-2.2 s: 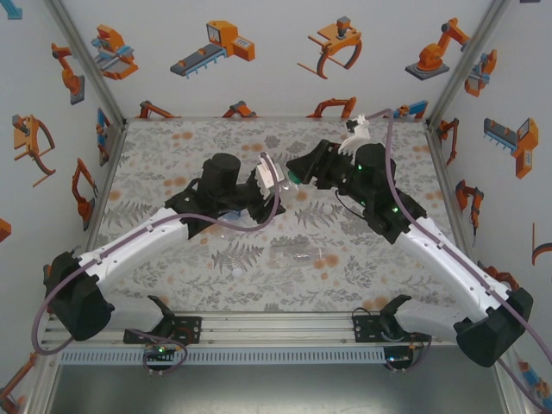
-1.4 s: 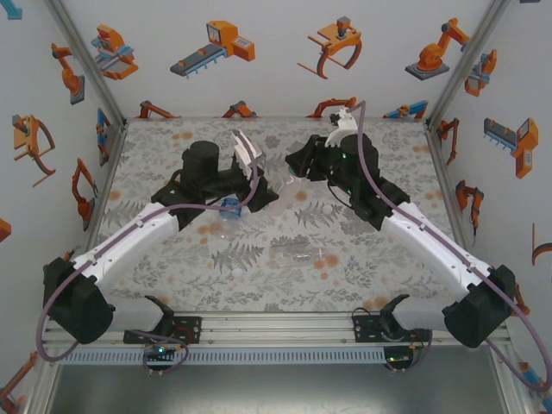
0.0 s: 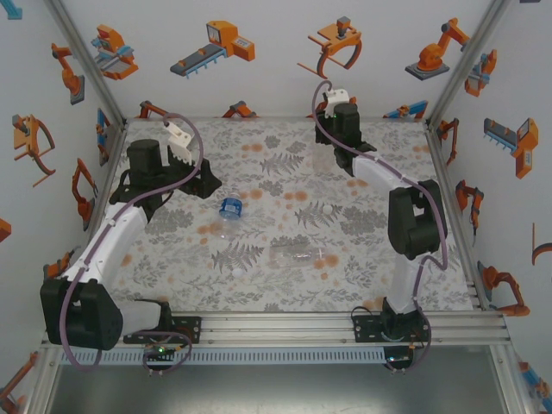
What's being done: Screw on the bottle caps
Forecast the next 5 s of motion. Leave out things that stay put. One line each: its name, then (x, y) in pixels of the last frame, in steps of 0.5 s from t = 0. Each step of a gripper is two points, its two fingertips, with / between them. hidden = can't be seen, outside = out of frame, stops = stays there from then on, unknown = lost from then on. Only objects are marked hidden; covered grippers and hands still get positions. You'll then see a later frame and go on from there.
clear bottle with blue label: (229, 216) (229, 216) (229, 216) (230, 217) (232, 217) (232, 211) (238, 191) (255, 166) (261, 165) (265, 164) (266, 163)
robot's left gripper: (202, 160)/(220, 168) (202, 160)/(220, 169) (213, 167)/(231, 176) (225, 201)/(242, 204) (224, 213)/(241, 215) (226, 211)/(240, 212) (235, 186)/(248, 189) (256, 165)/(262, 175) (266, 169)/(269, 183) (268, 164)/(271, 182) (272, 163)/(273, 183)
robot's right gripper: (318, 116)/(330, 114) (317, 116)/(332, 114) (324, 103)/(342, 100) (331, 127)/(349, 125) (331, 141)/(348, 140) (329, 141)/(346, 140) (312, 146)/(327, 145) (277, 151)/(290, 147) (259, 150)/(268, 142) (258, 148)/(265, 141) (261, 144)/(267, 134)

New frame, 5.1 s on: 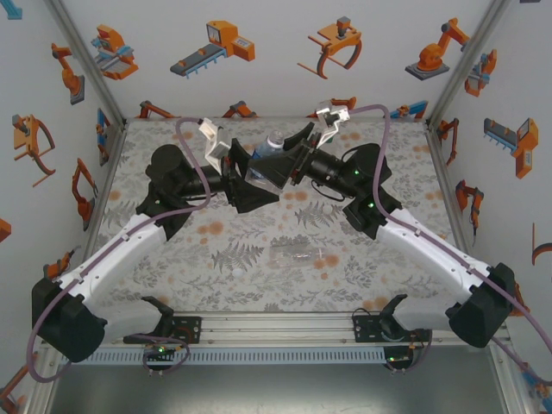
clear bottle with blue label: (266, 163) (266, 164) (253, 162) (240, 160) (230, 162) (229, 169) stops
robot's left gripper: (272, 164)/(274, 183) (275, 169)/(276, 187) (276, 172)/(276, 190) (257, 167)/(262, 184) (233, 162)/(240, 176) (230, 174)/(238, 188) (226, 170)/(236, 184) stops
robot's right gripper: (261, 144)/(267, 134) (260, 146)/(267, 135) (257, 150)/(267, 136) (283, 141)/(304, 124) (302, 164)/(326, 157) (319, 190)/(337, 190) (321, 197)/(335, 198) (323, 196)/(336, 197) (323, 197)/(334, 197) (306, 199)/(316, 198) (282, 207)/(291, 205)

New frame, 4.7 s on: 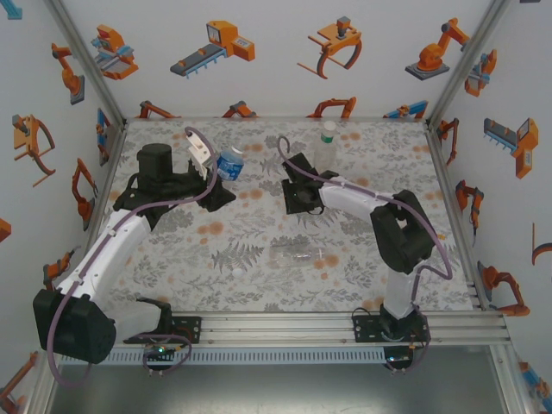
robot's right gripper: (287, 199)/(296, 198) (282, 205)/(293, 203) (280, 201)/(292, 199) (279, 201)/(291, 200) (280, 203)/(292, 201) (279, 204)/(291, 202) (279, 205)/(291, 204) (282, 204)/(289, 204) (296, 200)/(302, 204) (298, 197)/(307, 201) (290, 206)/(302, 206)

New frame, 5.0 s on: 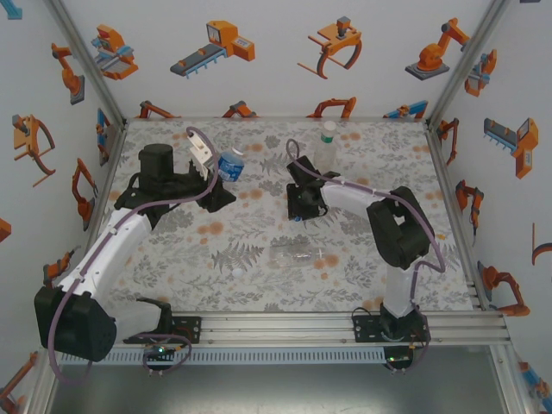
clear bottle with blue label: (228, 170) (228, 170) (228, 170) (228, 170) (230, 173) (243, 188) (252, 209) (252, 220) (251, 223) (251, 226) (251, 228)
white and blue bottle cap: (298, 217) (298, 217) (298, 217) hidden hidden (292, 198) (291, 201) (283, 213) (279, 216) (276, 220) (276, 222)
robot's left gripper: (227, 172)/(237, 185) (227, 173)/(237, 185) (227, 173)/(237, 185) (227, 173)/(237, 185) (230, 175)/(239, 188) (244, 188)/(250, 204) (253, 204)/(255, 224) (255, 213)/(255, 235) (255, 217)/(254, 238) (255, 220)/(254, 242) (256, 224)/(254, 244)
robot's right gripper: (290, 206)/(302, 206) (291, 209)/(302, 207) (291, 208)/(301, 206) (291, 206)/(300, 205) (288, 195)/(298, 194) (283, 185)/(291, 181) (285, 197)/(289, 187) (277, 213)/(279, 200) (272, 216)/(273, 203) (270, 222)/(269, 208) (270, 229)/(267, 215)

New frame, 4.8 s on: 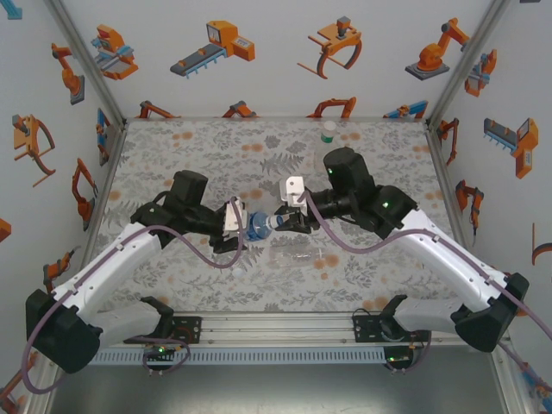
robot's right gripper: (270, 226)/(268, 212) (270, 232)/(267, 218) (262, 219)/(265, 209) (265, 206)/(274, 207) (267, 207)/(275, 212) (266, 206)/(272, 211) (267, 202)/(273, 208) (266, 199)/(275, 205) (264, 193)/(278, 202) (283, 177)/(298, 182) (284, 214)/(284, 189)

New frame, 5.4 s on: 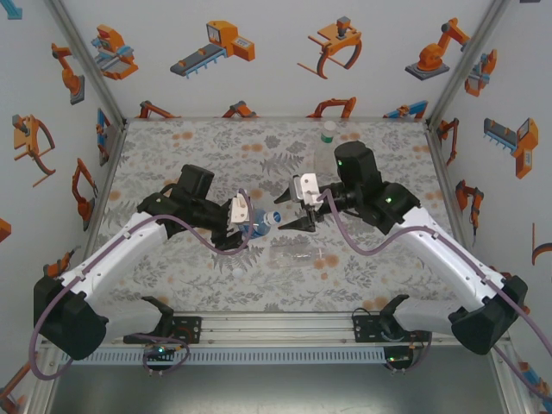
robot's right gripper: (275, 225)/(271, 202) (272, 222)/(269, 210) (270, 211)/(272, 202) (275, 198)/(281, 203) (281, 179)/(291, 174) (279, 222)/(275, 200) (272, 227)/(269, 213) (269, 222)/(268, 209) (268, 197)/(274, 199) (269, 186)/(280, 192) (270, 190)/(277, 173)

